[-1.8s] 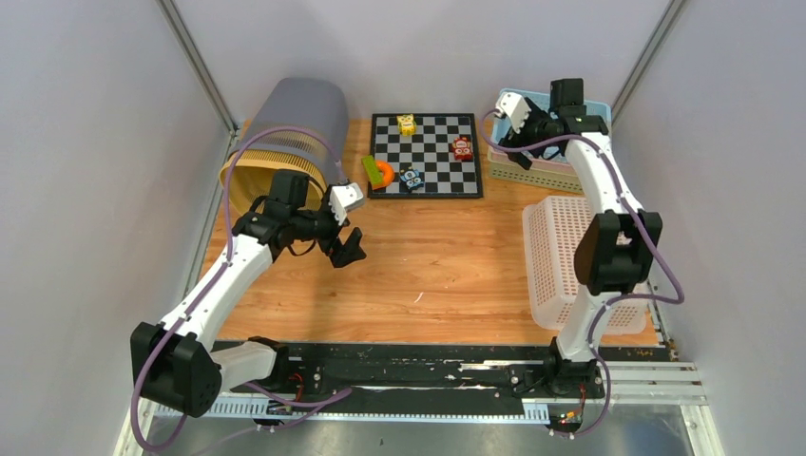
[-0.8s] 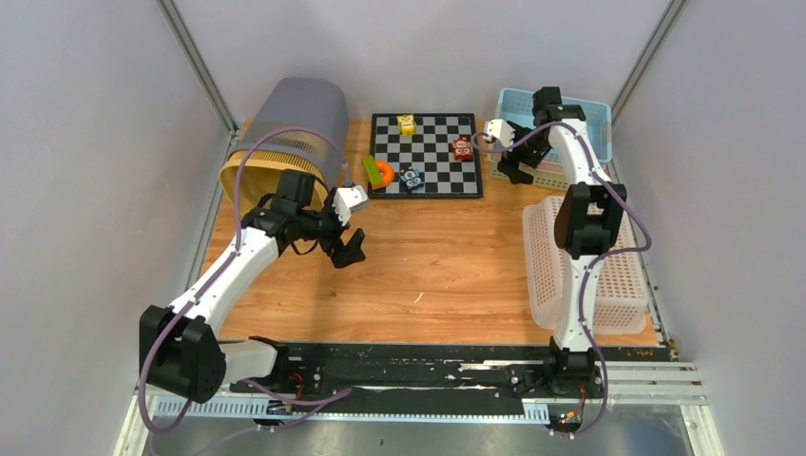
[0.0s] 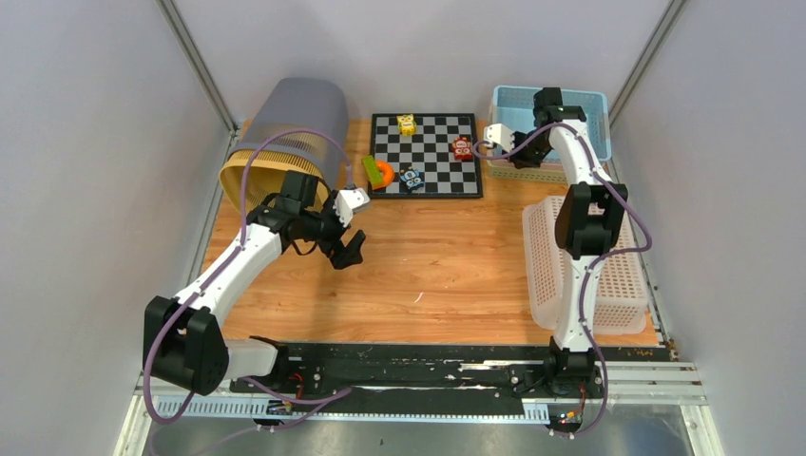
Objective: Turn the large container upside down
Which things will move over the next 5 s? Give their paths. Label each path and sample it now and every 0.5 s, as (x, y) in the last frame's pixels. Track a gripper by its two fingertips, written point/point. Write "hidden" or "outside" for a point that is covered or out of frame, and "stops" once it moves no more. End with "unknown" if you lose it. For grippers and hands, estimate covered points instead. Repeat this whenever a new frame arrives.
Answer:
blue basket with pink outer basket: (550, 129) (551, 126) (560, 105) (546, 104) (428, 206) (380, 233) (368, 255) (366, 258) (366, 260) (362, 260) (327, 260)
robot's left gripper: (346, 232)/(362, 259) (346, 233)/(361, 261) (344, 232)/(361, 260) (308, 180)/(336, 211) (238, 151)/(284, 172) (237, 166)/(283, 186) (241, 174)/(286, 193) (245, 174)/(289, 194) (255, 175)/(297, 198) (262, 180)/(302, 203) (263, 181)/(303, 203)
robot's right gripper: (517, 168)/(517, 167) (518, 168)/(518, 167) (529, 138)/(529, 137) (499, 155)/(499, 154) (415, 276)/(414, 275) (360, 294)/(359, 293) (348, 306)/(346, 295) (357, 298)/(353, 264) (448, 236)/(454, 209) (439, 270)/(437, 247) (400, 293)/(396, 270)

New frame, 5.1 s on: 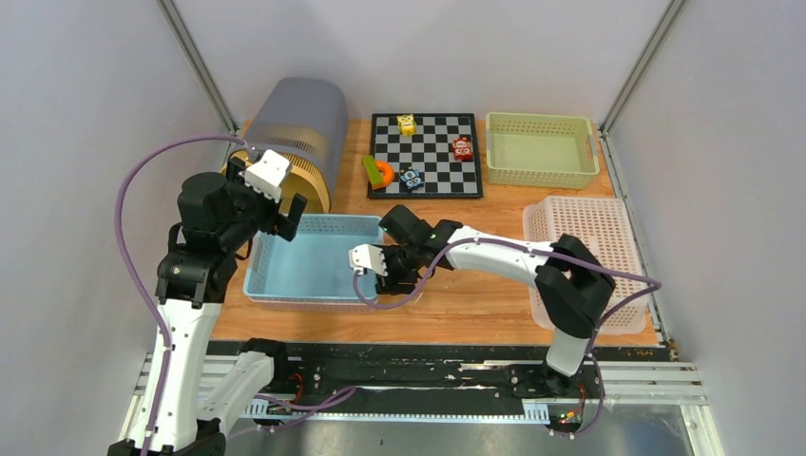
blue basket with pink outer basket: (315, 261) (279, 261) (261, 262) stops
green perforated basket: (542, 150) (542, 150) (542, 150) (542, 150) (542, 150) (542, 150) (547, 133) (553, 116) (556, 92) (478, 188) (446, 250)
robot's left gripper: (263, 182)/(304, 205) (265, 184)/(304, 208) (264, 185)/(304, 208) (293, 208)/(322, 239) (308, 216)/(332, 250) (310, 216)/(333, 249) (310, 216)/(334, 249) (309, 216)/(333, 248) (296, 188)/(320, 228) (322, 176)/(339, 221) (372, 205)/(369, 255)
robot's right gripper: (391, 294)/(387, 271) (339, 287)/(336, 263) (335, 297)/(331, 272) (436, 235)/(439, 205) (494, 176)/(505, 153) (504, 179)/(510, 158) (510, 179)/(510, 175) (510, 172)/(510, 172) (512, 133)/(513, 132) (455, 236)/(454, 235) (452, 285)/(452, 284)

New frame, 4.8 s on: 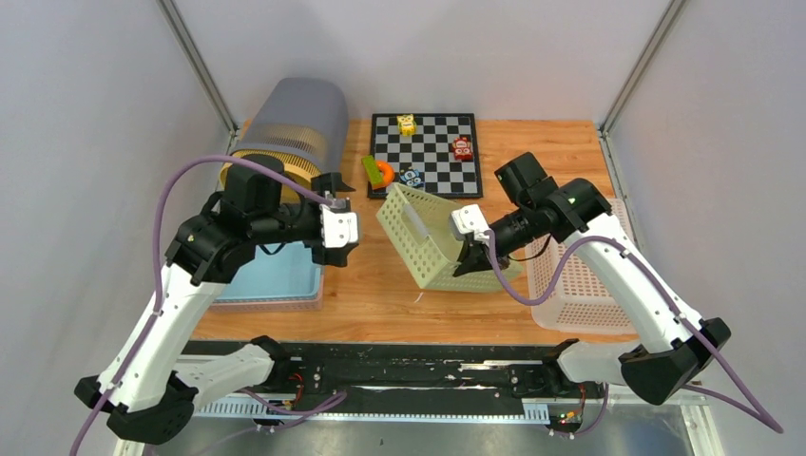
green perforated basket: (446, 241) (446, 267) (445, 285) (442, 287) (440, 287) (427, 269) (421, 243) (418, 220) stops
robot's left gripper: (356, 192)/(360, 242) (401, 217)/(390, 265) (409, 236)/(399, 268) (410, 249)/(404, 266) (403, 260)/(402, 263) (388, 249)/(388, 252) (378, 229)/(379, 231) (370, 216)/(372, 217) (367, 219)/(369, 220) (361, 222)/(363, 223) (364, 231)/(366, 232)
robot's right gripper: (453, 274)/(452, 273) (447, 296)/(447, 295) (446, 305)/(445, 305) (446, 303)/(445, 303) (447, 300)/(446, 298) (456, 274)/(446, 240) (471, 231)/(479, 193) (492, 229)/(509, 198) (484, 236)/(500, 209) (478, 217)/(498, 200) (469, 213)/(488, 199)

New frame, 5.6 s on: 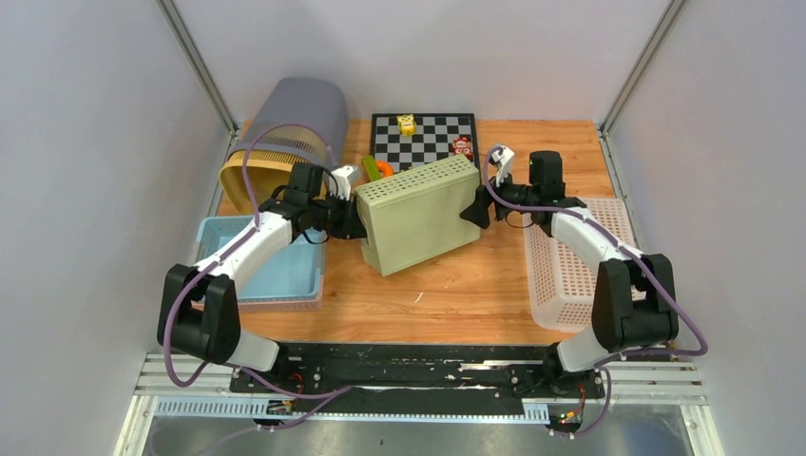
green perforated basket: (419, 214) (422, 225) (429, 239) (440, 249) (446, 261) (449, 273) (451, 286) (453, 298) stops
robot's left gripper: (363, 232)/(365, 233) (363, 237)/(365, 238) (372, 251)/(373, 252) (379, 255)/(381, 256) (369, 259)/(378, 263) (368, 260)/(378, 265) (362, 250)/(379, 261) (351, 224)/(374, 246) (342, 226)/(362, 253) stops
robot's right gripper: (461, 214)/(476, 197) (463, 214)/(476, 199) (473, 230)/(490, 215) (478, 238)/(499, 222) (475, 238)/(494, 222) (469, 239)/(487, 223) (474, 239)/(493, 221) (524, 220)/(554, 202) (535, 217)/(563, 204) (533, 210)/(551, 203) (534, 202)/(549, 196)

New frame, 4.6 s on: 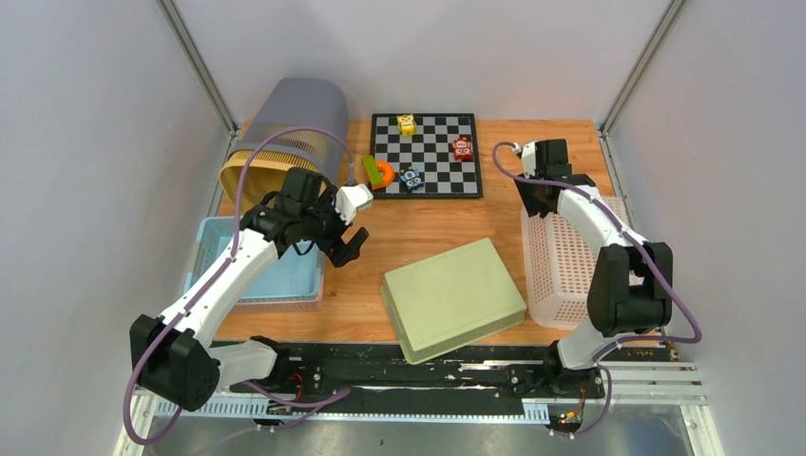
white perforated basket: (582, 262) (579, 249) (576, 236) (573, 231) (571, 232) (568, 231) (568, 229) (563, 215) (557, 197) (550, 180) (548, 177)
robot's right gripper: (533, 208)/(550, 201) (535, 200)/(548, 194) (530, 191)/(534, 188) (525, 210)/(527, 205) (527, 220)/(527, 211) (550, 219)/(571, 196) (606, 239)/(639, 242) (608, 244)/(635, 254) (610, 216)/(635, 225) (590, 187)/(618, 187) (588, 179)/(618, 171)

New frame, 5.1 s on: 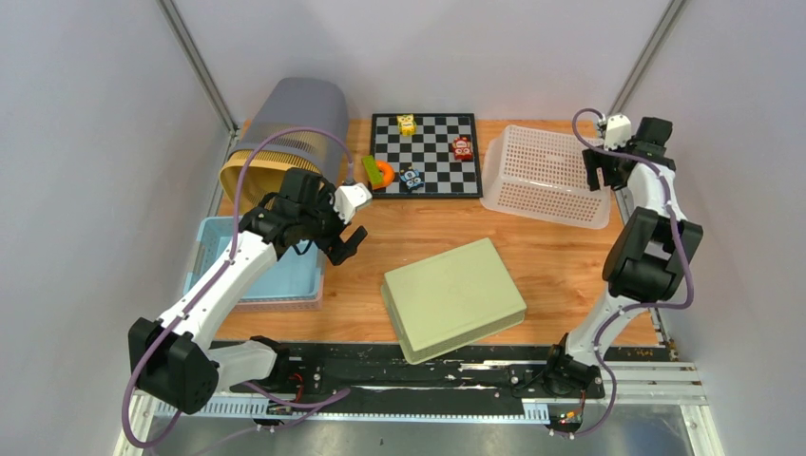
white perforated basket: (548, 176) (548, 176) (548, 172) (546, 165) (544, 157) (543, 154) stops
robot's right gripper: (588, 181)/(618, 173) (579, 206)/(611, 195) (547, 221)/(572, 214) (558, 199)/(584, 191) (555, 186)/(579, 174) (541, 184)/(566, 172) (523, 184)/(546, 176) (516, 174)/(540, 168) (507, 182)/(530, 173) (474, 240)/(489, 219) (487, 254)/(501, 231)

